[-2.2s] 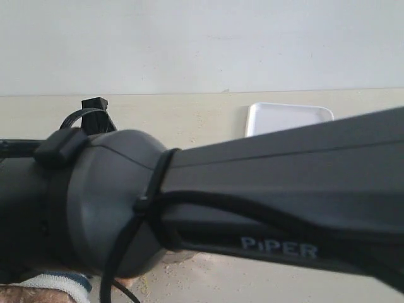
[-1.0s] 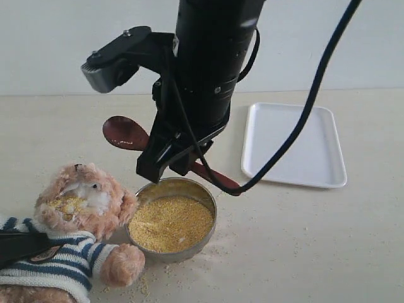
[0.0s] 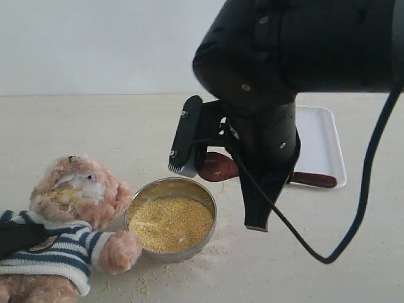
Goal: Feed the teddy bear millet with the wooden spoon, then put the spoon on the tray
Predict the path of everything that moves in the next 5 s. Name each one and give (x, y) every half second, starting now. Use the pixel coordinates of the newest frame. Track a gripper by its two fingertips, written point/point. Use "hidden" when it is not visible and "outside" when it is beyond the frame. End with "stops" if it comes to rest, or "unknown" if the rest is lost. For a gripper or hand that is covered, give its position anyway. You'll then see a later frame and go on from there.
dark red wooden spoon: (264, 174) (237, 183) hidden hidden (212, 217) (213, 220) (218, 224) (213, 220) (201, 212) (211, 214) (198, 216)
robot's right gripper: (270, 182)/(271, 173) (235, 190)/(232, 181) (233, 202)/(230, 193) (232, 222)/(230, 214) (233, 225)/(231, 216) (229, 225)/(228, 216) (236, 235)/(236, 226) (227, 220)/(227, 211) (213, 221)/(213, 213) (220, 224)/(222, 216) (204, 231)/(208, 224)

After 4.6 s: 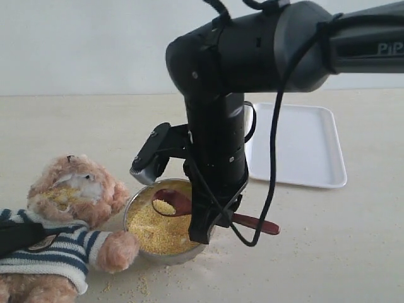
dark red wooden spoon: (213, 214) (194, 217) (190, 205) (185, 194) (158, 197) (136, 199) (124, 195) (121, 189) hidden hidden (125, 195)
teddy bear in striped sweater: (50, 250) (50, 251) (54, 258) (57, 264) (59, 271) (60, 275) (60, 275) (60, 275) (60, 274) (60, 273) hidden
robot's left gripper: (42, 242)/(48, 230) (42, 243)/(48, 231) (44, 248)/(50, 236) (52, 258)/(55, 242) (53, 269)/(57, 253) (53, 272)/(58, 257) (53, 273)/(58, 257) (54, 272)/(58, 257) (54, 270)/(58, 254) (54, 269)/(58, 253) (54, 264)/(58, 249)
robot's right gripper: (220, 225)/(222, 218) (200, 230)/(203, 223) (191, 231)/(196, 225) (184, 207)/(191, 202) (150, 187)/(158, 181) (144, 216)/(149, 207) (132, 201)/(135, 192) (136, 193)/(138, 183) (131, 198)/(132, 188) (131, 189)/(131, 179) (136, 196)/(135, 187)

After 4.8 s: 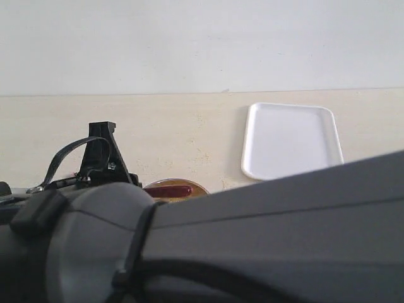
dark red wooden spoon: (125, 195) hidden hidden (295, 23) (358, 23) (360, 89) (356, 85) (353, 83) (350, 83) (346, 84) (342, 83)
teddy bear in striped sweater: hidden hidden (58, 265) (52, 239) (39, 214) (53, 216) (55, 211) (58, 209) (60, 206) stops
robot's left gripper: (54, 267)/(58, 252) (54, 263)/(58, 248) (54, 263)/(58, 247) (46, 238)/(49, 222) (24, 197)/(30, 186) (57, 206)/(65, 198) (61, 192)/(68, 185) (63, 197)/(72, 187) (54, 197)/(71, 177) (6, 186)/(19, 159) outside
robot's right gripper: (136, 199)/(135, 189) (132, 191)/(131, 181) (126, 160)/(128, 149) (280, 30)/(289, 25) (346, 24)/(355, 22) (358, 102)/(366, 99) (353, 97)/(361, 93) (351, 96)/(359, 93) (349, 95)/(357, 92) (344, 97)/(351, 94) (343, 95)/(350, 92)

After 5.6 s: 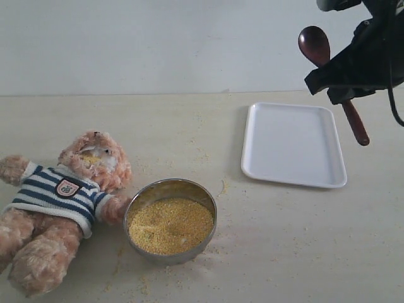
dark red wooden spoon: (333, 83) (325, 95) (338, 119) (355, 146) (361, 151) (356, 144) (311, 133) (302, 128) (300, 140) (299, 144) (298, 146)
robot's right gripper: (331, 97)/(338, 94) (322, 107)/(330, 105) (335, 129)/(343, 127) (352, 155)/(360, 154) (358, 160)/(367, 158) (353, 153)/(361, 151) (310, 144)/(317, 143) (299, 135)/(305, 134) (298, 151)/(304, 149) (296, 151)/(305, 149) (306, 106)/(324, 101)

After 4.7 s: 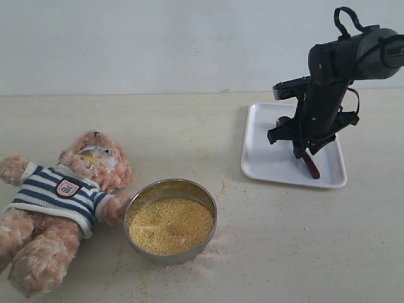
robot's right gripper: (294, 155)/(310, 152) (336, 33)/(340, 33) outside outside outside outside outside stops

